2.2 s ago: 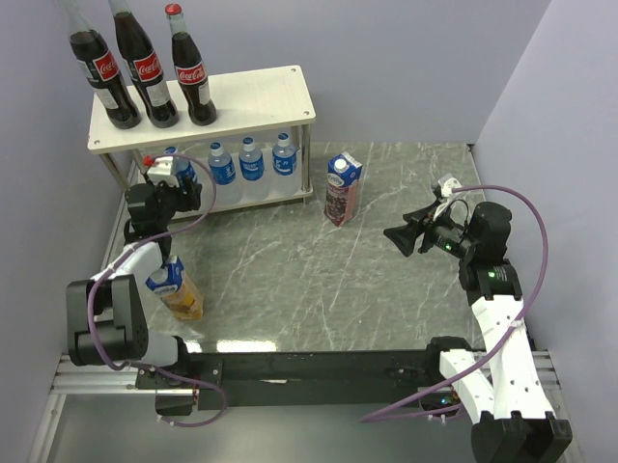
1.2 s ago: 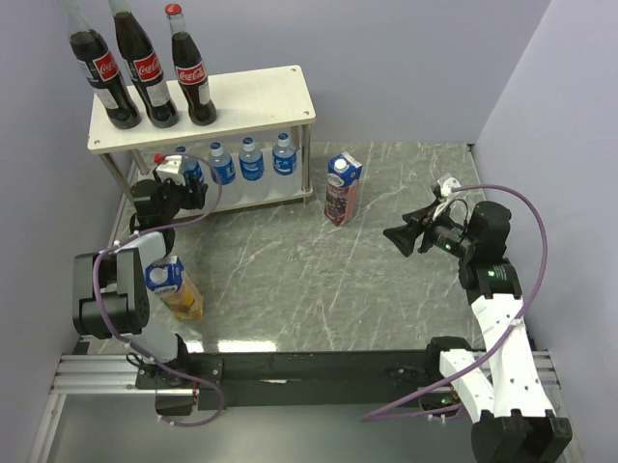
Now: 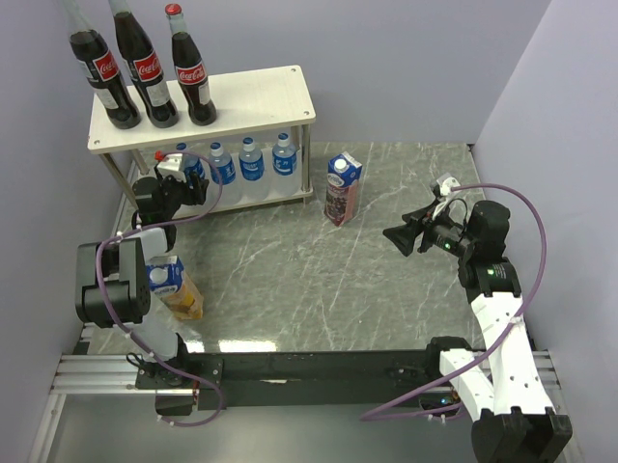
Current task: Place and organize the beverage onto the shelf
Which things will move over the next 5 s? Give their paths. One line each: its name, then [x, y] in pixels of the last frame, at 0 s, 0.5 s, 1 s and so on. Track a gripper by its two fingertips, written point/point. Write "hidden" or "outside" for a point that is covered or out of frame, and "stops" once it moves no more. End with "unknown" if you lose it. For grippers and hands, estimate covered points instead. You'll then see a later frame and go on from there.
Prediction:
robot's left gripper: [187, 175]/[207, 180] [186, 175]/[208, 180] [180, 164]/[208, 171] [172, 156]/[205, 165] [167, 160]/[200, 168] [161, 167]/[196, 172] [158, 180]/[194, 182] [155, 198]/[191, 197] [139, 202]/[176, 196] [86, 226]/[120, 204] [70, 242]/[101, 214]
robot's right gripper: [384, 230]/[402, 216] [384, 229]/[402, 216] [384, 229]/[402, 216] [384, 230]/[402, 216] [384, 230]/[402, 216] [384, 232]/[401, 217] [382, 236]/[398, 221] [370, 221]/[386, 207] [323, 232]/[331, 207] [230, 304]/[226, 277] [181, 292]/[183, 263]

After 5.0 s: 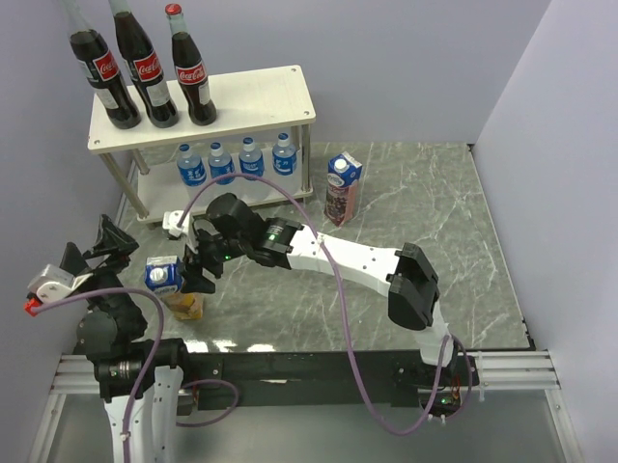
yellow pineapple juice carton: [177, 290] [175, 287] [174, 284] [174, 283] [174, 283] [175, 283] [178, 283] [224, 275] [272, 259] [311, 248] [326, 250]
robot's left gripper: [70, 242]/[101, 214] [69, 242]/[100, 214] [69, 242]/[100, 214] [69, 241]/[101, 214] [70, 241]/[102, 214] [71, 240]/[103, 214] [71, 240]/[103, 213] [78, 234]/[111, 210] [156, 202]/[192, 204] [266, 230]/[288, 253] [303, 242]/[325, 266]
robot's right gripper: [181, 292]/[183, 263] [167, 285]/[172, 255] [174, 286]/[173, 255] [181, 273]/[171, 242] [177, 282]/[167, 252] [168, 281]/[158, 254] [173, 277]/[165, 252] [218, 263]/[219, 239] [269, 245]/[278, 223] [305, 228]/[320, 210] [320, 229]/[338, 212]

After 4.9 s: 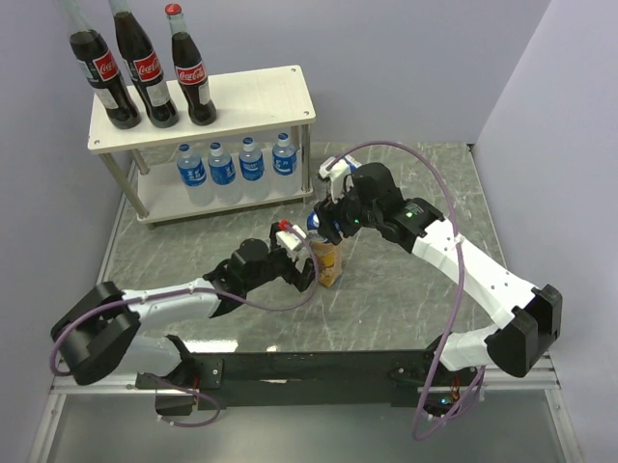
yellow pineapple juice carton: [325, 251] [332, 247] [334, 243] [336, 240] [337, 239] [337, 239] [338, 239] [337, 239] [338, 243] [339, 247] [330, 249]
robot's left gripper: [300, 243]/[322, 268] [322, 230]/[344, 255] [327, 222]/[351, 245] [339, 225]/[351, 237] [338, 225]/[350, 239] [338, 225]/[350, 239] [339, 226]/[350, 239] [341, 225]/[355, 241] [337, 225]/[358, 252] [320, 237]/[340, 266] [291, 245]/[313, 273]
robot's right gripper: [320, 230]/[337, 213] [329, 224]/[348, 209] [334, 220]/[353, 207] [338, 217]/[357, 205] [338, 217]/[357, 206] [337, 218]/[357, 206] [338, 218]/[357, 206] [340, 215]/[358, 203] [338, 219]/[356, 207] [337, 225]/[354, 212] [327, 231]/[343, 216]

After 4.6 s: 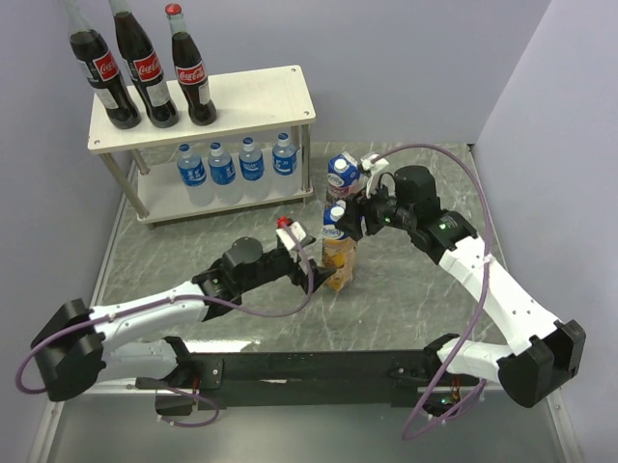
yellow pineapple juice carton: [339, 247] [329, 249] [324, 253] [329, 258] [331, 266] [333, 274] stops
robot's left gripper: [316, 240]/[335, 269] [290, 247]/[312, 275] [292, 246]/[316, 270] [294, 241]/[319, 265] [300, 238]/[322, 267] [309, 239]/[320, 278] [316, 243]/[325, 283] [325, 246]/[333, 284] [328, 253]/[332, 274] stops
robot's right gripper: [336, 224]/[352, 211] [325, 230]/[340, 215] [316, 238]/[330, 219] [325, 244]/[338, 225] [328, 252]/[339, 231] [331, 267]/[334, 242] [335, 275]/[334, 248] [334, 274]/[333, 247] stops

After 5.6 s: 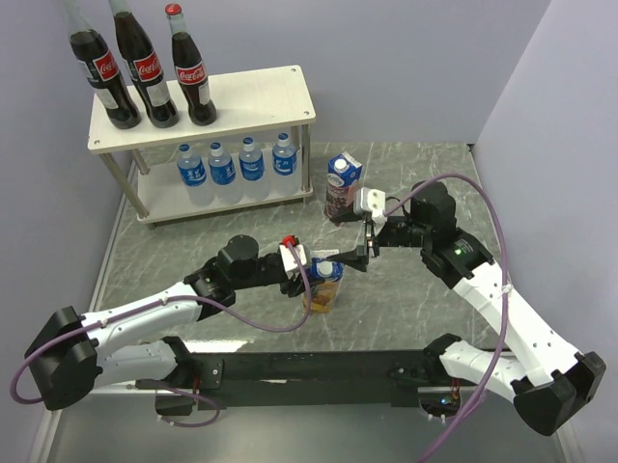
yellow pineapple juice carton: [323, 282] [315, 282] [311, 283] [305, 274] [303, 265] [301, 269] [297, 271] stops
robot's left gripper: [318, 259]/[324, 279] [311, 260]/[316, 281] [308, 259]/[313, 280] [301, 250]/[308, 270] [300, 239]/[309, 259] [298, 247]/[307, 266] [288, 249]/[299, 266] [287, 242]/[303, 269] [271, 238]/[293, 270] [266, 250]/[288, 276] [272, 257]/[288, 274]
robot's right gripper: [327, 255]/[330, 220] [336, 245]/[346, 208] [341, 252]/[352, 219] [346, 250]/[358, 218] [345, 253]/[356, 220] [344, 254]/[354, 222] [336, 258]/[344, 230] [323, 256]/[318, 218] [313, 270]/[301, 235] [302, 267]/[291, 233] [297, 261]/[285, 227]

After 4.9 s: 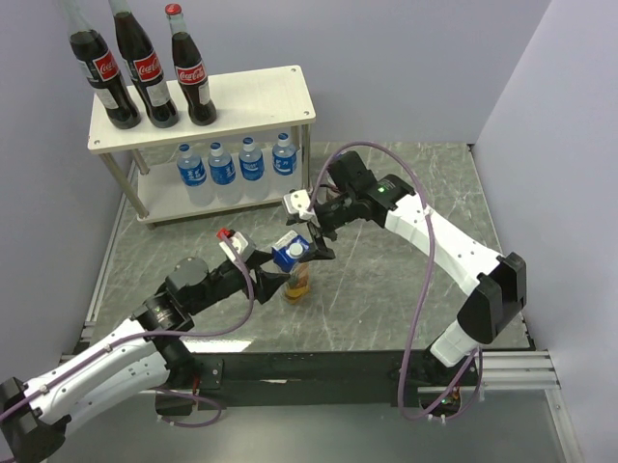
yellow pineapple juice carton: [295, 267] [293, 268] [307, 268] [317, 263] [322, 253] [323, 251] [323, 248] [323, 247] [319, 254] [312, 256] [313, 219]
robot's left gripper: [273, 256]/[289, 274] [259, 251]/[283, 273] [256, 252]/[281, 269] [286, 253]/[312, 273] [305, 242]/[333, 262] [308, 232]/[338, 250] [318, 232]/[335, 244] [318, 233]/[334, 245] [312, 245]/[327, 258] [305, 248]/[319, 262] [304, 200]/[322, 214]
robot's right gripper: [299, 261]/[287, 227] [296, 266]/[284, 239] [302, 261]/[300, 235] [312, 243]/[332, 228] [317, 234]/[340, 223] [317, 234]/[339, 225] [320, 231]/[341, 223] [320, 231]/[340, 222] [327, 190]/[350, 177] [361, 177]/[386, 166] [390, 202]/[415, 198]

